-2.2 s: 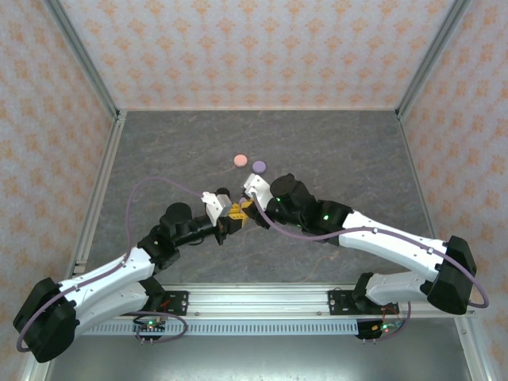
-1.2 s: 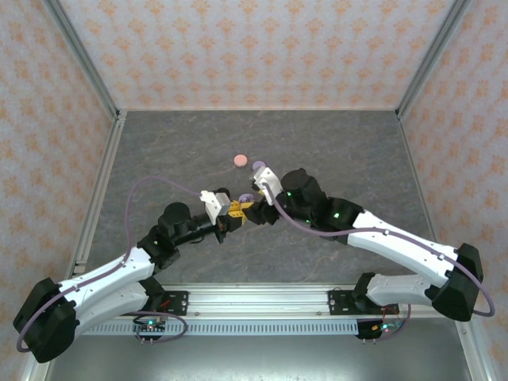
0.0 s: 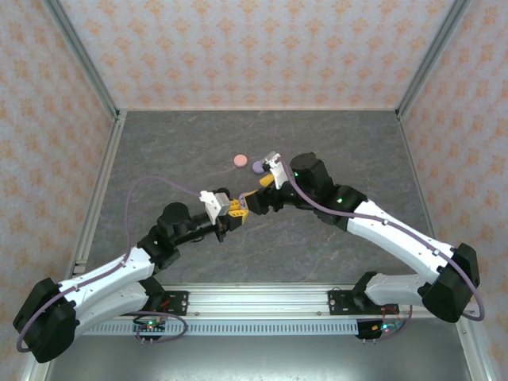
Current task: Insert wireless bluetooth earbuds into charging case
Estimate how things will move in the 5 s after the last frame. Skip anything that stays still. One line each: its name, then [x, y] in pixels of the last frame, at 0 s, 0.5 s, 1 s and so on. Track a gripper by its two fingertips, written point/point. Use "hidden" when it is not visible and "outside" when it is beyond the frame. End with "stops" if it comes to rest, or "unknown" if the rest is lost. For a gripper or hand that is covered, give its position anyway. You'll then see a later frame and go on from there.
robot's right gripper: [245, 201]/[258, 183] [242, 205]/[256, 185] [244, 207]/[258, 188] [247, 203]/[263, 182] [248, 201]/[262, 184] [248, 202]/[262, 186] [250, 200]/[264, 185] [250, 202]/[262, 187] [257, 197]/[268, 183] [250, 211]/[252, 198] [257, 213]/[257, 195]

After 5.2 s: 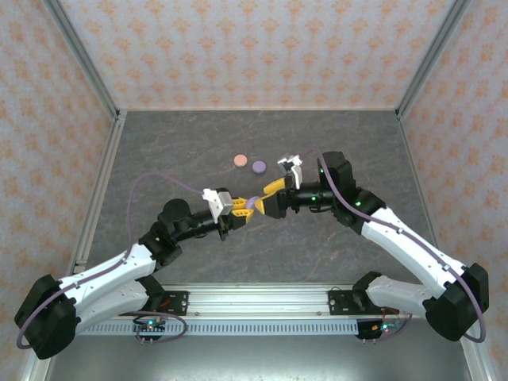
purple earbud charging case: [252, 203] [252, 189] [259, 179] hidden [259, 192] [259, 192] [259, 192] stops
black earbud charging case: [222, 194] hidden hidden hidden [222, 194] [222, 194] [223, 195] [227, 199] [232, 204] [235, 207] hidden
robot's left gripper: [252, 205]/[253, 209] [246, 188]/[249, 190] [265, 186]/[268, 186] [259, 191]/[266, 192] [245, 180]/[260, 180] [195, 171]/[210, 166] [172, 191]/[187, 182] stops
robot's right gripper: [258, 208]/[264, 190] [278, 184]/[302, 174] [288, 175]/[311, 175] [288, 178]/[311, 179] [287, 178]/[311, 176] [245, 184]/[267, 176] [213, 186]/[229, 178] [214, 192]/[226, 184] [223, 194]/[235, 187] [232, 199]/[246, 189] [223, 209]/[238, 194]

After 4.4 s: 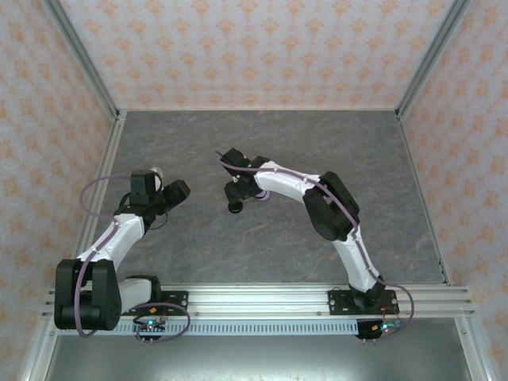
black earbud charging case: [235, 207] hidden hidden hidden hidden hidden hidden hidden hidden hidden [262, 183]
robot's left gripper: [174, 195]/[187, 187] [173, 194]/[187, 185] [174, 194]/[188, 186] [174, 194]/[188, 186] [185, 186]/[196, 180] [225, 177]/[232, 181] [255, 185]/[261, 192] [263, 190]/[266, 193] [264, 188]/[265, 190] [260, 187]/[261, 190] [260, 184]/[262, 188]
robot's right gripper: [232, 199]/[246, 191] [224, 206]/[239, 191] [228, 215]/[240, 201] [232, 215]/[239, 206] [241, 206]/[248, 196] [260, 194]/[266, 182] [263, 196]/[268, 183] [262, 197]/[267, 184] [263, 200]/[275, 173] [270, 199]/[285, 178] [265, 186]/[280, 168]

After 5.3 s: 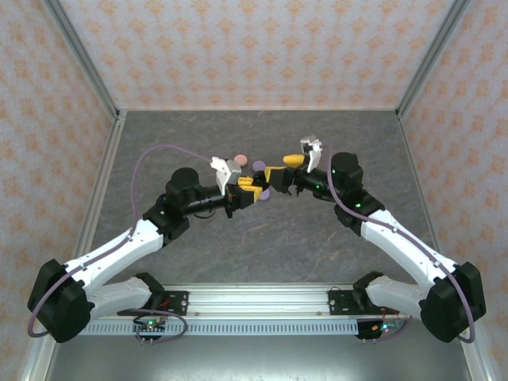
black earbud charging case: [260, 181] [256, 193] [254, 198] [253, 201] [252, 199] [252, 200] [252, 200] [251, 195] [253, 191] stops
robot's left gripper: [260, 185]/[262, 189] [255, 197]/[257, 201] [253, 203]/[255, 208] [250, 204]/[252, 209] [249, 203]/[251, 208] [249, 204]/[251, 209] [250, 204]/[251, 209] [249, 199]/[252, 203] [252, 196]/[255, 200] stops
robot's right gripper: [266, 174]/[282, 159] [276, 169]/[296, 156] [285, 187]/[302, 184] [283, 183]/[294, 182] [278, 190]/[288, 187] [279, 194]/[287, 190] [281, 193]/[285, 191] [279, 171]/[283, 170] [262, 184]/[264, 182] [251, 191]/[253, 188] [251, 190]/[254, 187]

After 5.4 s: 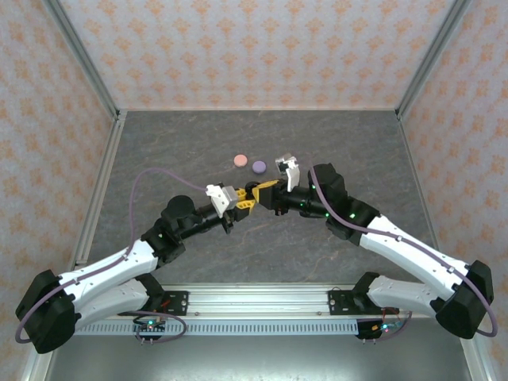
robot's right gripper: [254, 193]/[256, 191] [253, 189]/[256, 186] [252, 186]/[254, 183] [251, 186]/[254, 183] [250, 188]/[255, 182] [280, 163]/[294, 158] [298, 192]/[310, 191] [292, 189]/[301, 188] [293, 190]/[300, 189] [295, 189]/[298, 188] [292, 167]/[296, 166]

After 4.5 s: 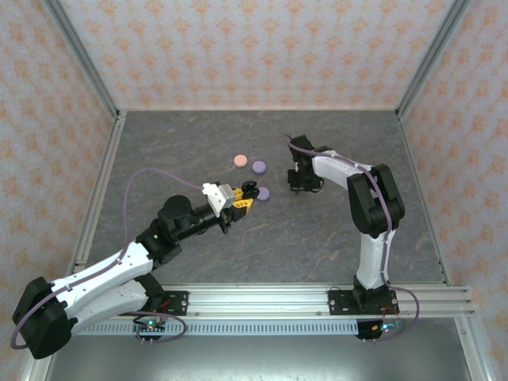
black earbud: [297, 190] hidden hidden hidden hidden hidden [256, 185] [256, 186] [256, 187] hidden hidden
robot's right gripper: [295, 189]/[298, 188] [292, 167]/[295, 166] [269, 174]/[272, 172] [258, 179]/[262, 177] [257, 181]/[261, 179] [255, 184]/[262, 180] [264, 174]/[279, 165] [261, 180]/[271, 173] [261, 183]/[269, 177] [259, 183]/[269, 175] [251, 186]/[257, 180]

